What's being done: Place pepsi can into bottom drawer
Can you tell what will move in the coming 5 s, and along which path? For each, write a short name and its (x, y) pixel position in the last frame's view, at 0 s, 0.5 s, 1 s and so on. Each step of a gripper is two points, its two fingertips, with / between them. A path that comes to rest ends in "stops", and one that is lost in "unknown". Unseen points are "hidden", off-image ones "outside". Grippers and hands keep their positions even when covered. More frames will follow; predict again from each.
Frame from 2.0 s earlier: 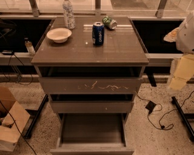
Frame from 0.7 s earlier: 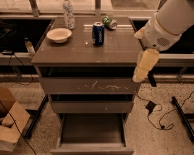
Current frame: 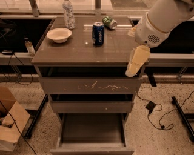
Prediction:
blue pepsi can: (98, 34) (98, 34) (98, 34) (98, 34) (98, 34) (98, 34) (98, 34) (98, 34) (96, 34) (93, 34) (91, 32)
robot gripper: (129, 75)/(129, 34) (121, 69)/(126, 32) (115, 63)/(123, 30) (110, 56)/(121, 27) (108, 54)/(120, 27) (102, 53)/(114, 28) (94, 51)/(105, 29) (91, 48)/(102, 28) (89, 45)/(98, 28) (89, 38)/(93, 29) (87, 36)/(90, 27)

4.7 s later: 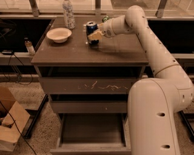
blue pepsi can: (92, 33) (90, 31) (92, 34) (97, 38) (104, 46) (110, 58) (115, 76) (122, 91) (122, 95) (119, 102) (115, 111)
robot gripper: (89, 37)/(92, 29) (86, 36)/(89, 26) (89, 39)/(92, 28) (96, 45)/(98, 31) (103, 54)/(105, 38) (110, 67)/(110, 50) (115, 84)/(115, 70) (120, 99)/(122, 86) (120, 102)/(122, 90) (117, 109)/(119, 98) (113, 118)/(115, 107)

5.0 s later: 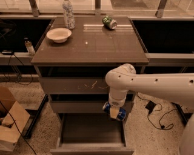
blue pepsi can: (115, 111) (114, 120) (112, 124) (109, 126) (105, 130) (102, 133) (101, 137) (101, 138) (101, 137) (101, 138) (99, 138)
robot gripper: (113, 118)/(115, 107) (112, 126)/(115, 115) (110, 130)/(113, 119) (108, 132)/(110, 122) (104, 135)/(106, 125) (99, 139)/(102, 129) (98, 142)/(101, 133) (98, 143)/(102, 134) (97, 141)/(101, 134) (97, 142)/(101, 134) (96, 142)/(99, 133)

